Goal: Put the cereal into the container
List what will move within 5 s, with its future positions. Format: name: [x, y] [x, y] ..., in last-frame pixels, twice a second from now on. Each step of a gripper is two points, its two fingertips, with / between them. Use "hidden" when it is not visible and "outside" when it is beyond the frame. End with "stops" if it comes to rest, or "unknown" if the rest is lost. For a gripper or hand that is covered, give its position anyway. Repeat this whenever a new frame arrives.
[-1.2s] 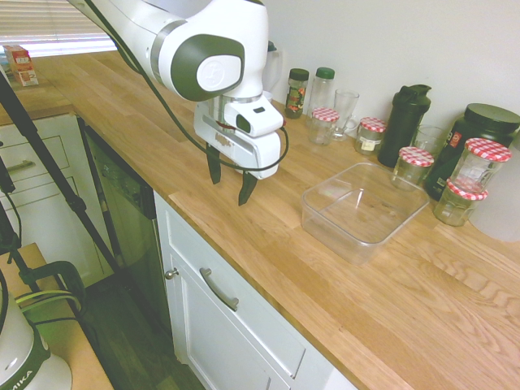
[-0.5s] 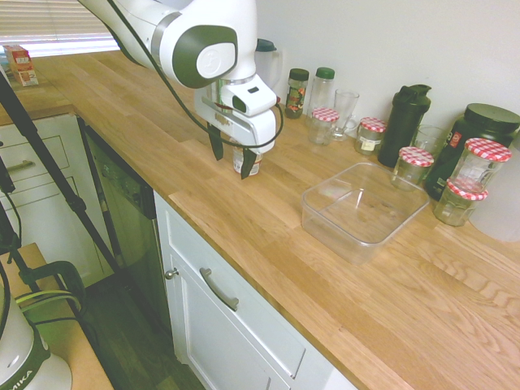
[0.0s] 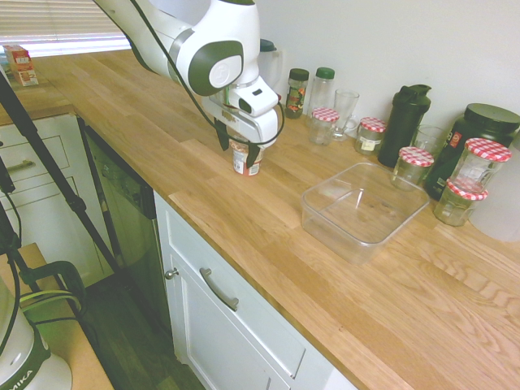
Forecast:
small cereal cup: [247, 157] [246, 155] [248, 156] [251, 154] [253, 152] [256, 150] [306, 138] [352, 150] [366, 189] [362, 206] [364, 206]
gripper: [249, 164]/[226, 148] [250, 162]/[227, 147] [260, 165]/[235, 153] [266, 158]/[241, 147] [265, 160]/[240, 150] [267, 156]/[245, 146] [305, 133]/[282, 121] [377, 152]/[350, 137] [377, 212]/[353, 193] [376, 217]/[353, 197] [377, 213]/[352, 192]

